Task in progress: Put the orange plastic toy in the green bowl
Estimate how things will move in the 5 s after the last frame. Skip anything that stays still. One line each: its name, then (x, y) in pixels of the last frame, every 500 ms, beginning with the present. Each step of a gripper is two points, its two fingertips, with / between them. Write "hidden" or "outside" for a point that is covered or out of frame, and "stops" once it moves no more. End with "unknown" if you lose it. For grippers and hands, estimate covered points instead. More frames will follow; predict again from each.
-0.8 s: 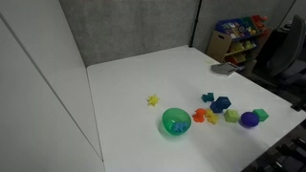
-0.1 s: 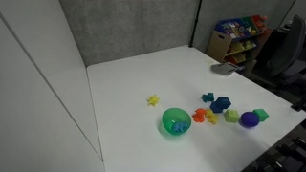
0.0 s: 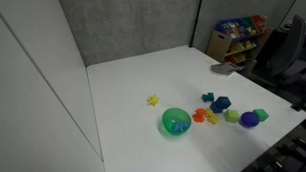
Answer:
orange plastic toy: (199, 115) (199, 115) (199, 115) (199, 115) (199, 115) (199, 115) (199, 115) (199, 111) (191, 114) (182, 117) (173, 121)
gripper: outside (294, 71)/(271, 71) (260, 80)/(239, 81) (233, 92)/(215, 92) (218, 102)/(201, 102) (211, 108)/(196, 108) (209, 113)/(195, 113) (205, 110)/(197, 110) (197, 100)/(190, 100) (188, 95)/(178, 96) (192, 88)/(174, 89)

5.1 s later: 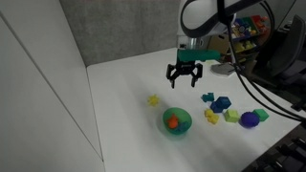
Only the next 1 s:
gripper: (193, 86)/(175, 88) (215, 69)/(195, 70) (247, 49)/(225, 52)

